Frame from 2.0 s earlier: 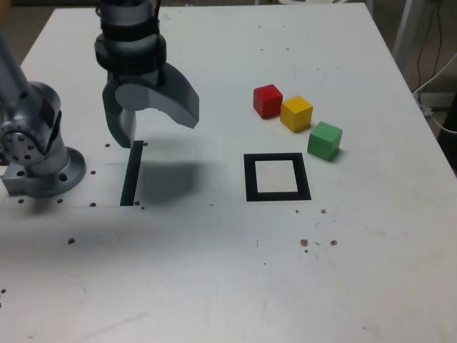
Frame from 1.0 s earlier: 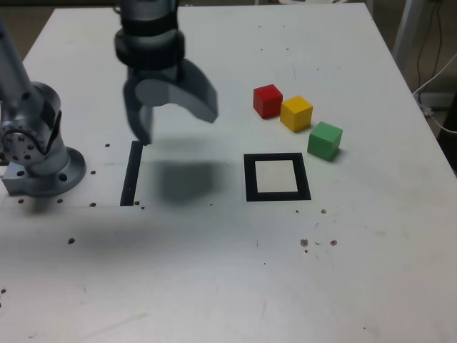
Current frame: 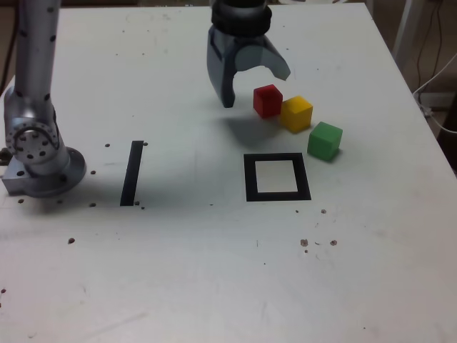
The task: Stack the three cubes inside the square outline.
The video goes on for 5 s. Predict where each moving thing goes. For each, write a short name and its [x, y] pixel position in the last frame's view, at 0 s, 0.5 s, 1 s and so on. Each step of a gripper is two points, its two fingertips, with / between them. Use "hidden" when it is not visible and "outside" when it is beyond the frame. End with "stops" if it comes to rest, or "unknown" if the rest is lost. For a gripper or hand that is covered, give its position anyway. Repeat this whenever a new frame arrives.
red cube: [268, 101] [268, 101] [262, 102] [257, 101] [256, 108] [265, 149] [270, 162] [268, 170] stops
gripper: [277, 93]/[228, 99] [276, 105]/[243, 106] [258, 109]/[243, 109] [258, 110]/[242, 110] [260, 114]/[242, 113] [271, 158]/[251, 155] [279, 170]/[257, 167] [305, 181]/[247, 171] [311, 124]/[253, 126] [328, 103]/[277, 110] [307, 122]/[279, 124]

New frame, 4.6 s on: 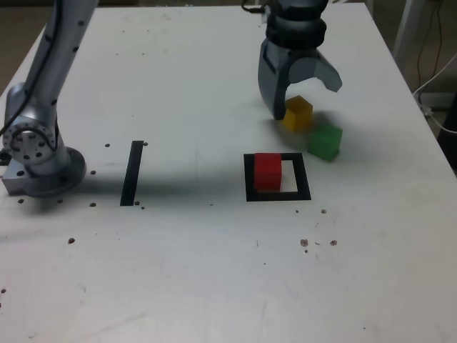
yellow cube: [296, 114] [299, 114] [298, 111] [291, 102] [277, 107] [263, 129] [267, 146] [268, 151] stops
gripper: [327, 105]/[278, 112] [300, 125]/[281, 125] [302, 123]/[286, 124] [300, 118]/[285, 119] [282, 111]/[263, 110] [272, 147]/[251, 144] [278, 159]/[257, 155] [276, 162]/[256, 158] [315, 168]/[253, 156] [307, 134]/[246, 128] [349, 93]/[288, 87]

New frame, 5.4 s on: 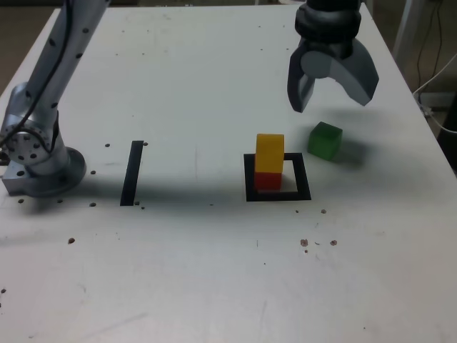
green cube: [325, 141] [325, 141] [325, 141] [323, 140] [307, 119] [283, 94] [277, 103] [271, 112] [268, 121] [270, 129] [271, 132]
gripper: [367, 119]/[308, 105] [357, 152]/[311, 135] [330, 152]/[313, 146] [334, 152]/[317, 146] [328, 128]/[310, 123] [279, 94]/[258, 93] [272, 115]/[251, 113] [280, 125]/[259, 123] [276, 133]/[255, 130] [302, 143]/[257, 137] [319, 142]/[252, 132]

